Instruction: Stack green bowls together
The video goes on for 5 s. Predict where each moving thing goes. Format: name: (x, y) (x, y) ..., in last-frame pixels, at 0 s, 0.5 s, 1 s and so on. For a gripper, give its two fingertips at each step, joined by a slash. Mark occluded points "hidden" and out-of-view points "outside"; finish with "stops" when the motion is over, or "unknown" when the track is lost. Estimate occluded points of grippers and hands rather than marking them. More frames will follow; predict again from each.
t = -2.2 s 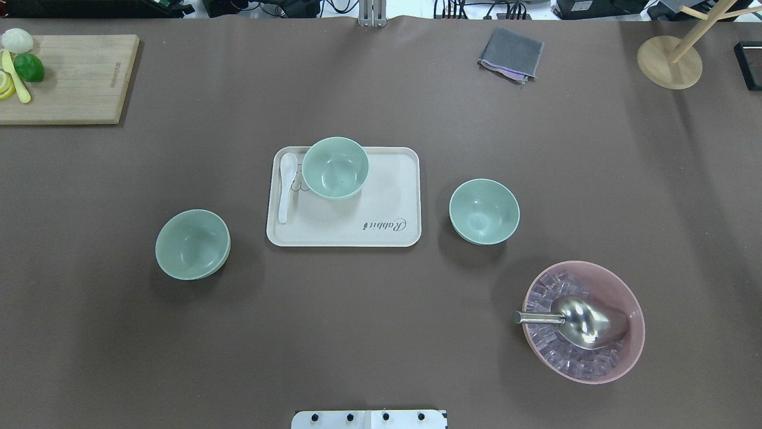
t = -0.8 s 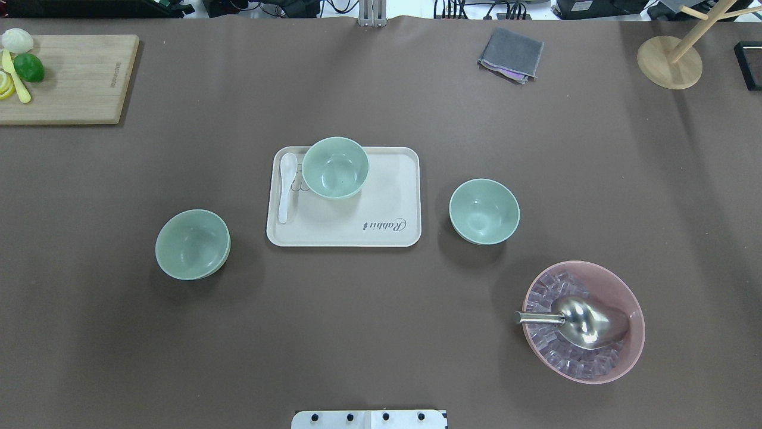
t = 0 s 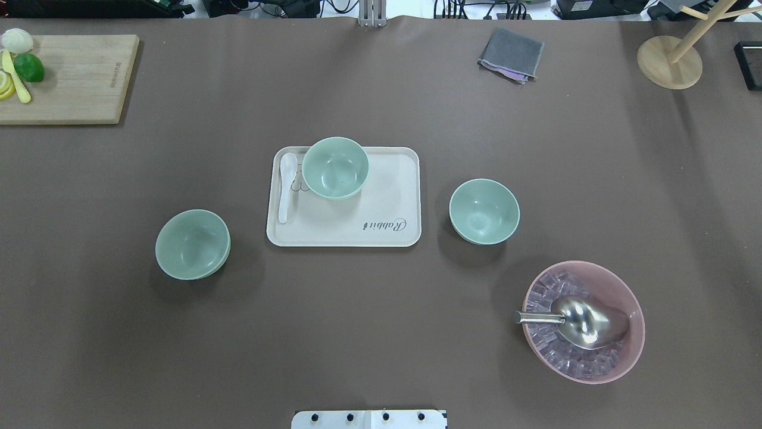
robot's left gripper: outside outside outside outside/(23, 122) (21, 134)/(67, 122) (83, 169)/(130, 157) (115, 202)/(163, 194) (127, 219)/(172, 212) (136, 233)/(180, 230) (149, 237)/(172, 235) (152, 238)/(167, 237)
robot's right gripper: outside outside outside (702, 112)/(750, 108) (655, 127)/(699, 121) (618, 136)/(661, 128) (575, 148)/(618, 144) (552, 154)/(593, 151) (539, 146)/(580, 143) stops

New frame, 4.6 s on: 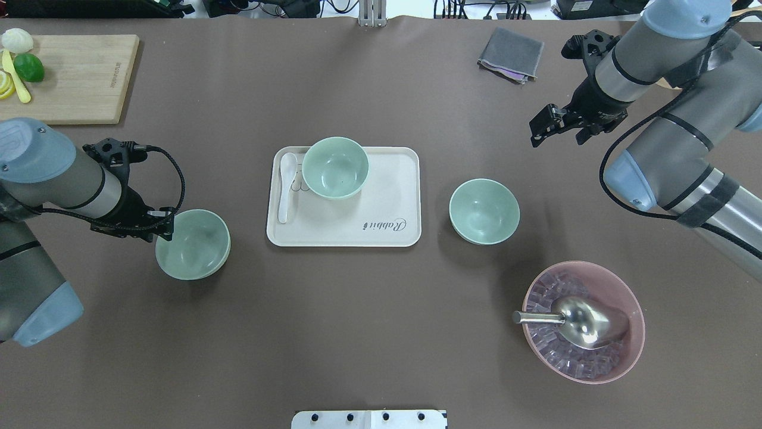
green bowl: (193, 244) (195, 239) (198, 235) (205, 227) (215, 216) (226, 206) (230, 201) (233, 197) (233, 195) (237, 191) (256, 175)
robot's left gripper: (151, 238)/(170, 236) (153, 238)/(167, 237) (162, 236)/(165, 236) (163, 235)/(165, 235) (164, 225)/(167, 225) (186, 209)/(189, 209) (195, 204)/(197, 203) (195, 201)/(198, 201) (194, 199)/(197, 199) (195, 197)/(198, 196) (216, 182)/(218, 182)
robot's right gripper: (535, 144)/(577, 141) (534, 143)/(576, 142) (533, 145)/(574, 143) (533, 145)/(574, 144) (527, 157)/(568, 154) (514, 178)/(554, 171) (499, 202)/(540, 195) (504, 210)/(531, 205) (516, 212)/(518, 212) (518, 206)/(520, 206) (522, 196)/(524, 196)

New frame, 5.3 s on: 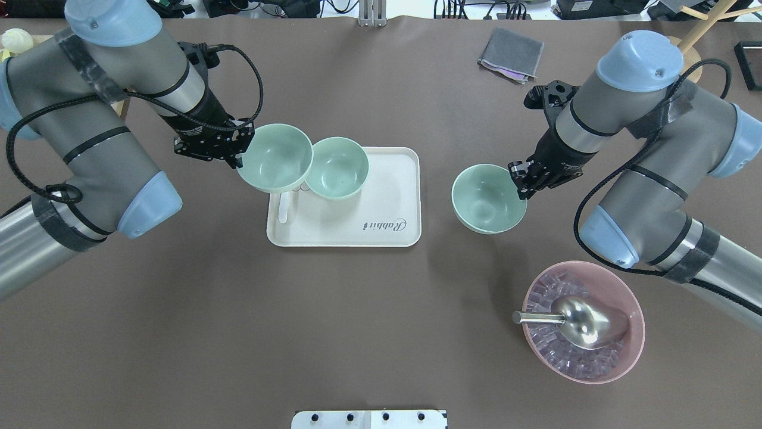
green bowl: (275, 157) (305, 135) (318, 130) (332, 142) (338, 152) (338, 157) stops
green bowl: (489, 199) (489, 197) (484, 194) (482, 187) (489, 153) stops
robot's left gripper: (235, 165)/(238, 165) (268, 142)/(271, 142) (285, 140)/(287, 140) (298, 154)/(301, 154) (302, 160)/(305, 159) stops
robot's right gripper: (522, 195)/(524, 195) (522, 195)/(524, 195) (517, 192)/(519, 192) (515, 177)/(517, 177) (526, 153)/(528, 154) stops

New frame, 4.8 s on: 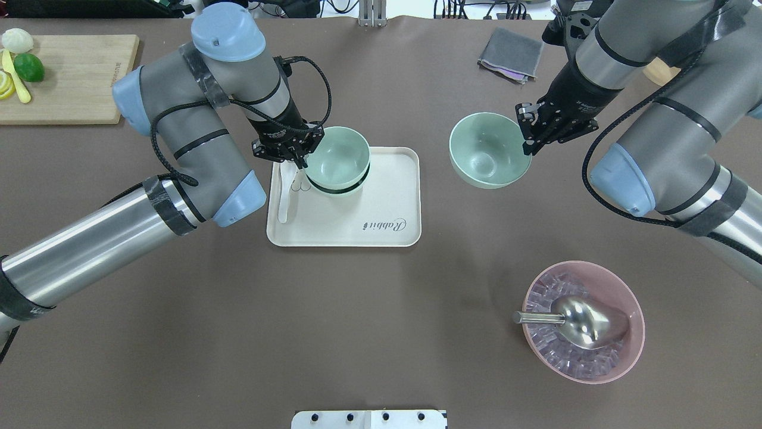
robot's left gripper: (301, 165)/(303, 164) (301, 165)/(303, 164) (301, 165)/(303, 164) (302, 165)/(304, 164) (302, 165)/(304, 165) (302, 165)/(304, 165) (302, 165)/(304, 164) (303, 165)/(305, 164) (304, 164)/(307, 163) (293, 160)/(311, 155) (281, 158)/(321, 145)

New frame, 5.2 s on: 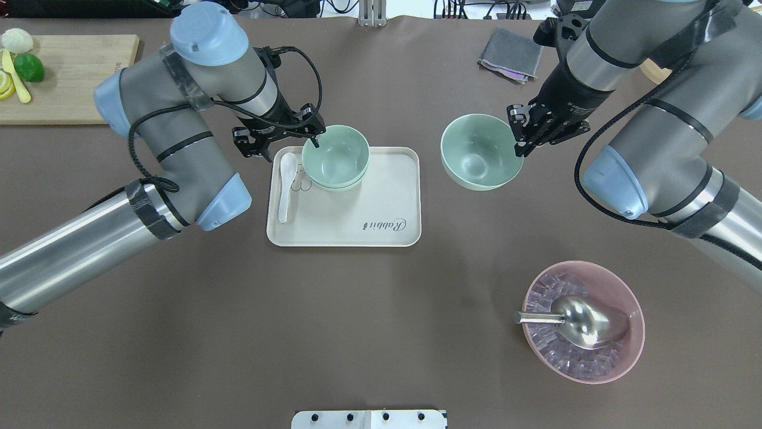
green bowl: (482, 151) (437, 138) (393, 124) (355, 119) (337, 127) (334, 142) (333, 151) stops
robot's left gripper: (273, 158)/(315, 144) (227, 154)/(271, 143) (171, 149)/(217, 142) (155, 148)/(202, 143) stops
robot's right gripper: (519, 153)/(521, 154) (482, 146)/(484, 146) (427, 128)/(429, 128) (384, 120)/(386, 120) (371, 138)/(373, 139) (370, 148)/(372, 148) stops

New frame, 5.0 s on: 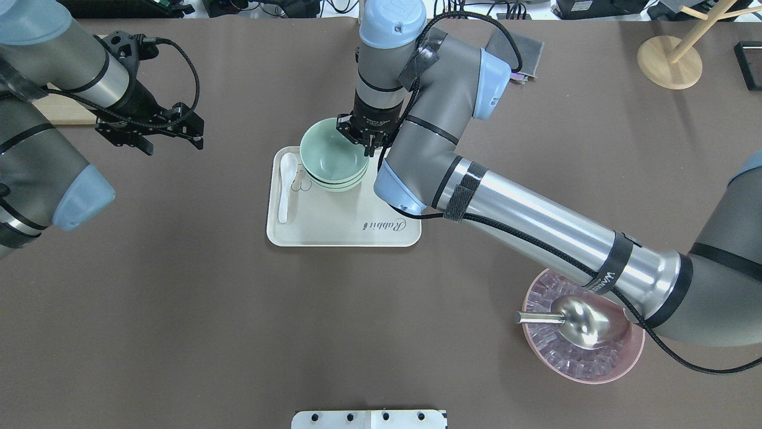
robot's left gripper: (154, 151)/(200, 146) (154, 151)/(200, 146) (154, 152)/(200, 147) (154, 152)/(200, 147) (154, 152)/(200, 147) (154, 152)/(200, 147) (153, 151)/(199, 146) (142, 138)/(188, 133) (66, 106)/(120, 107) outside/(22, 88) outside
robot's right gripper: (370, 154)/(372, 154) (371, 154)/(372, 154) (370, 154)/(372, 154) (370, 154)/(372, 154) (370, 153)/(372, 154) (369, 153)/(371, 153) (355, 150)/(383, 152) (363, 140)/(407, 145) (454, 130)/(498, 132) (591, 114)/(634, 109) (744, 115)/outside

